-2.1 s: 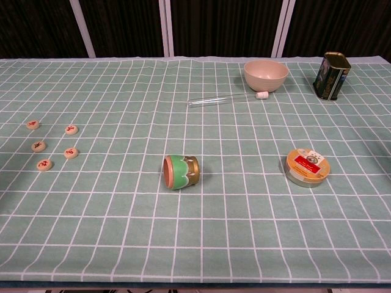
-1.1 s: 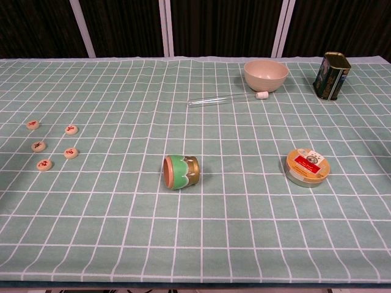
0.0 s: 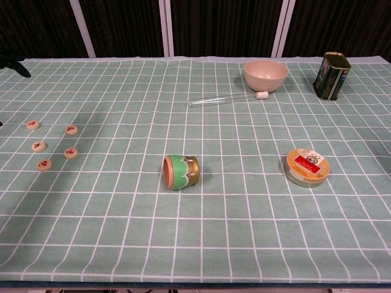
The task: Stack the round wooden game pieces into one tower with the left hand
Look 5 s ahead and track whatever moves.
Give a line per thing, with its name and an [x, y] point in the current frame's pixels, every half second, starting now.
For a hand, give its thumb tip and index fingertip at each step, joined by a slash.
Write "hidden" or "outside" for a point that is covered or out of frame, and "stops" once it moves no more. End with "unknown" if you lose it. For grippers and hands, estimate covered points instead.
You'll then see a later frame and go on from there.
round wooden game piece with red character: [71, 153] [71, 153] [71, 153] [71, 153] [69, 153] [67, 154] [61, 153] [52, 152] [46, 161] [44, 161] [42, 160]
left robot hand: [2, 124]/[29, 76] [37, 139]/[60, 105] [56, 156]/[73, 131] [65, 160]/[78, 142] [67, 160]/[77, 147] [66, 162]/[74, 150] [60, 160]/[68, 149] [51, 159]/[60, 147] [44, 169]/[54, 157] [42, 169]/[52, 157] [41, 168]/[50, 156]

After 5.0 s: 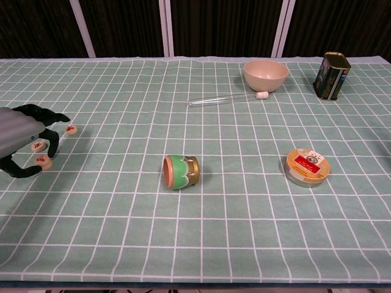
left robot hand: [41, 168]/[50, 156] [42, 167]/[52, 156] [40, 166]/[52, 154] [35, 161]/[50, 142] [29, 150]/[48, 123] [27, 145]/[43, 124] [27, 149]/[40, 133] [31, 151]/[42, 138] [33, 153]/[42, 142] [34, 154]/[43, 143] [32, 145]/[40, 134]

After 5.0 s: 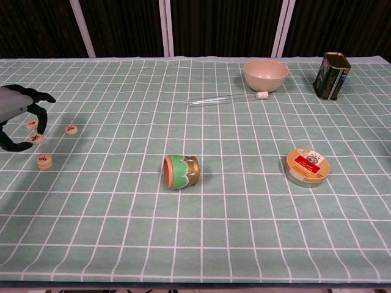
round wooden game piece with black character: [36, 139] [37, 146] [37, 153] [39, 157] stops
left robot hand: [32, 145]/[40, 134] [32, 152]/[42, 140] [31, 159]/[42, 147] [33, 163]/[44, 151] [35, 162]/[46, 151] [36, 162]/[47, 150] [34, 161]/[46, 149] [34, 153]/[49, 138] [38, 129]/[53, 108] [50, 127]/[63, 107] [61, 132]/[72, 116]

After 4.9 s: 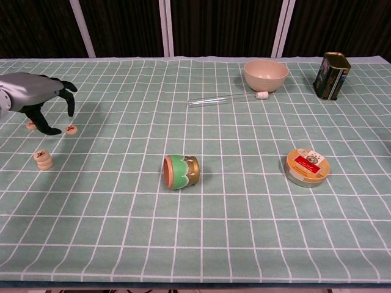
round wooden game piece with red character: [71, 129] [71, 130] [70, 131] [69, 132] [60, 127] [35, 127] [28, 142] [35, 149] [39, 152] stops
left robot hand: [60, 131]/[71, 115] [67, 136]/[76, 123] [68, 138]/[75, 127] [68, 138]/[75, 129] [57, 132]/[65, 123] [32, 134]/[43, 123] [24, 148]/[36, 137] [30, 156]/[42, 144] [33, 157]/[46, 145] [23, 144]/[42, 128] [3, 121]/[19, 101]

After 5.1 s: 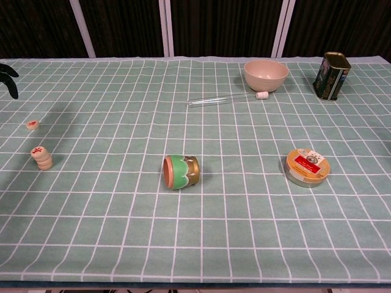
round wooden game piece with red character: [33, 125] [33, 125] [33, 125] [33, 125] [33, 125] [32, 126] [31, 127] [32, 122] [30, 116] [27, 127] [27, 145]
left robot hand: [0, 118]/[15, 98] [14, 120]/[27, 102] [24, 127]/[34, 111] [26, 131]/[35, 117] [28, 132]/[36, 120] [31, 132]/[38, 122] [30, 132]/[36, 123] [31, 128]/[37, 118] [28, 122]/[36, 112] [23, 133]/[34, 122] [23, 151]/[35, 140]

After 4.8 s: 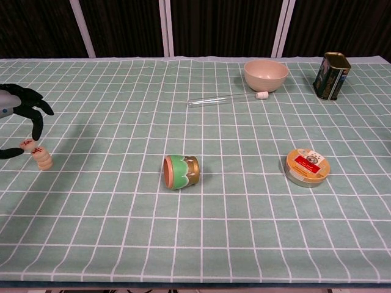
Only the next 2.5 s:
round wooden game piece with red character: [27, 144] [27, 145] [35, 147] [37, 147] stops
left robot hand: [23, 150]/[35, 140] [23, 151]/[34, 140] [31, 153]/[42, 142] [31, 152]/[45, 140] [29, 149]/[50, 132] outside

